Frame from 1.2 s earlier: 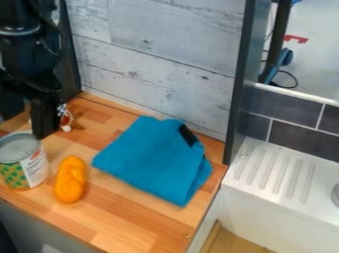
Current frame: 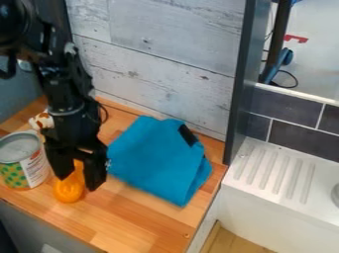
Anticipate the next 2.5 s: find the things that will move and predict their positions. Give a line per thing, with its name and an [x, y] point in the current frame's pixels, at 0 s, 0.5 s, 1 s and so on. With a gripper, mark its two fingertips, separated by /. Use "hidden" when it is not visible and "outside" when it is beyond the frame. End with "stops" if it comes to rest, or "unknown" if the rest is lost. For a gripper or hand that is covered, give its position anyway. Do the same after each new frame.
tin can with green and yellow label: [22, 161] [22, 161] [22, 161] [9, 155] [3, 154] [1, 156]
black robot gripper: [64, 179]/[94, 190] [53, 178]/[85, 189] [39, 175]/[71, 186] [22, 169]/[54, 179] [10, 162]/[40, 171] [1, 155]/[30, 164]

